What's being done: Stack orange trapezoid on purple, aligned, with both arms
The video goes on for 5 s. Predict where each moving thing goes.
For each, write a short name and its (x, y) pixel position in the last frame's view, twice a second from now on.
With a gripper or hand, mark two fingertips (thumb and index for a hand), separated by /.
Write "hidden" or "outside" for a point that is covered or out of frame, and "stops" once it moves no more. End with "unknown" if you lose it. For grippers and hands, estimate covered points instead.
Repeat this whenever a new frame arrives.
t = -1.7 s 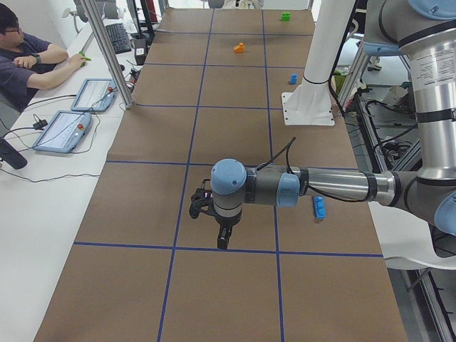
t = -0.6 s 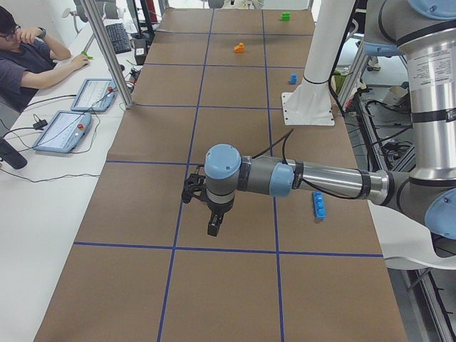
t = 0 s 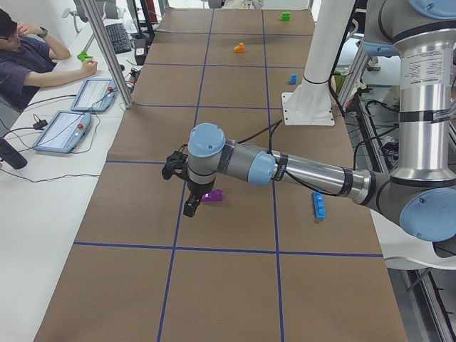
purple trapezoid block: (212, 196) (212, 196) (212, 196) (212, 196) (212, 196) (211, 189) (210, 173) (210, 140) (214, 116) (220, 107) (222, 106)
hand (with wristwatch) on the left: (16, 30)/(11, 25) (23, 24)/(18, 17) (28, 17)/(22, 9) (28, 11)/(20, 5) (27, 12)/(20, 6) (25, 14)/(19, 9) (22, 17)/(16, 13) (23, 14)/(16, 9) (23, 13)/(15, 7) (23, 13)/(17, 7) (29, 12)/(23, 7)
robot's left gripper: (191, 213)/(203, 191) (187, 204)/(198, 183) (202, 198)/(205, 179) (211, 199)/(214, 182) (213, 202)/(216, 186) (214, 198)/(216, 191) (211, 176)/(213, 170) (211, 141)/(212, 136) (215, 116)/(216, 111) (225, 108)/(225, 104) (227, 107)/(227, 103)
robot's right gripper: (221, 8)/(217, 2) (217, 20)/(212, 15) (216, 29)/(211, 24) stops

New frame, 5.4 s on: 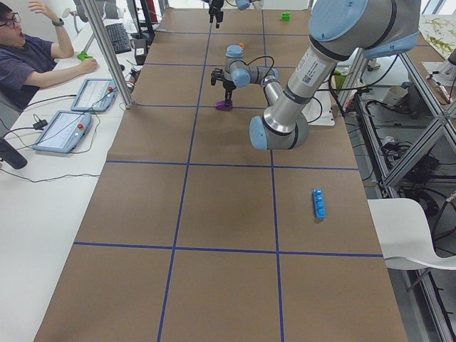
orange trapezoid block: (239, 48) (239, 48) (239, 48) (239, 48) hidden hidden hidden (239, 48) (237, 48) (236, 49) (231, 53)
hand (with wristwatch) on the left: (33, 12)/(28, 6) (44, 14)/(40, 8) (54, 16)/(51, 10) (45, 18)/(41, 13) (16, 21)/(11, 16) (11, 22)/(5, 17) (12, 22)/(6, 17) (13, 24)/(7, 19) (14, 26)/(8, 21) (15, 29)/(9, 24) (16, 30)/(10, 26)
robot's left gripper: (227, 107)/(227, 103) (227, 107)/(228, 103) (228, 108)/(228, 103) (227, 106)/(228, 96) (223, 110)/(228, 99) (207, 137)/(217, 124) (197, 151)/(209, 137) (196, 151)/(209, 137) (196, 151)/(209, 138) (198, 153)/(210, 140) (203, 164)/(214, 149)
robot's right gripper: (217, 30)/(211, 25) (217, 30)/(211, 25) (217, 30)/(211, 25) (217, 30)/(211, 25) (221, 33)/(218, 29) (229, 36)/(228, 32) (233, 44)/(233, 38) (238, 50)/(237, 44) (242, 52)/(241, 50) (241, 52)/(240, 50) (231, 57)/(231, 55)

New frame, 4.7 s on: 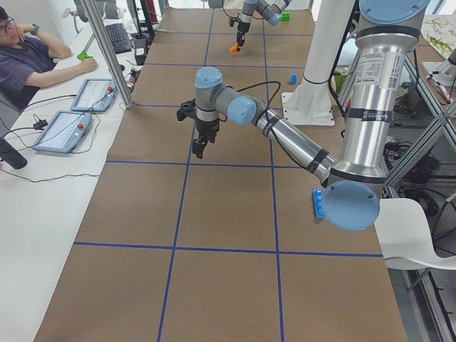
orange trapezoid block: (235, 49) (227, 56) (222, 67) (224, 83) (226, 90) (227, 92) stops
hand (with wristwatch) on the left: (16, 30)/(9, 26) (17, 31)/(11, 26) (19, 31)/(14, 27) (26, 30)/(21, 27) (28, 30)/(24, 28) (28, 31)/(24, 28) (29, 32)/(24, 29) (29, 33)/(24, 31) stops
hand (bare wrist) on the right: (90, 58)/(96, 61) (90, 58)/(96, 61) (77, 52)/(84, 53) (36, 34)/(46, 31) (22, 28)/(32, 24) (22, 28)/(31, 24) (22, 28)/(31, 25) (22, 29)/(32, 27) (23, 30)/(32, 29) (22, 32)/(31, 30) (20, 33)/(28, 30)
robot's left gripper: (200, 158)/(212, 144) (205, 171)/(216, 156) (206, 180)/(215, 163) (209, 183)/(218, 166) stops
robot's right gripper: (237, 53)/(236, 51) (226, 59)/(226, 57) (225, 69)/(225, 66) (228, 88)/(228, 85) (230, 98)/(230, 95) stops

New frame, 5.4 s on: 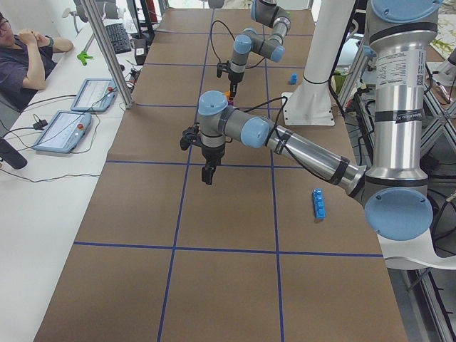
orange trapezoid block: (229, 95) (229, 95) (228, 95) (228, 94) (227, 94) (227, 94) (227, 93) (225, 92) (221, 90) (220, 90) (225, 94)
robot's right gripper: (231, 101)/(231, 97) (230, 101)/(230, 97) (230, 100)/(230, 97) (229, 101)/(229, 97) (229, 103)/(229, 99) (228, 106)/(228, 102) (228, 105)/(228, 101) (226, 101)/(227, 98) (220, 98)/(222, 95) (222, 100)/(224, 97) (227, 104)/(228, 100)

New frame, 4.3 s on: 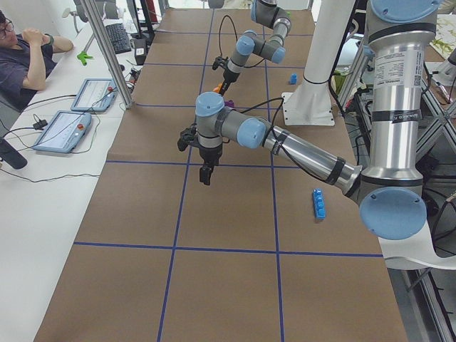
orange trapezoid block: (219, 89) (223, 93) (227, 96) (227, 97) stops
robot's left gripper: (207, 184)/(215, 166) (207, 184)/(215, 167) (207, 184)/(215, 167) (207, 184)/(215, 167) (207, 184)/(216, 167) (207, 184)/(215, 167) (207, 184)/(215, 166) (207, 183)/(216, 166) (207, 183)/(216, 165) (208, 186)/(216, 168) (208, 201)/(215, 182)
robot's right gripper: (220, 99)/(221, 95) (226, 103)/(228, 99) (226, 105)/(228, 101) (227, 105)/(229, 102) (228, 107)/(230, 103) (229, 108)/(231, 104) (229, 109)/(231, 105) (230, 110)/(233, 100) (232, 91)/(235, 81) (218, 59)/(220, 50) (213, 29)/(211, 22)

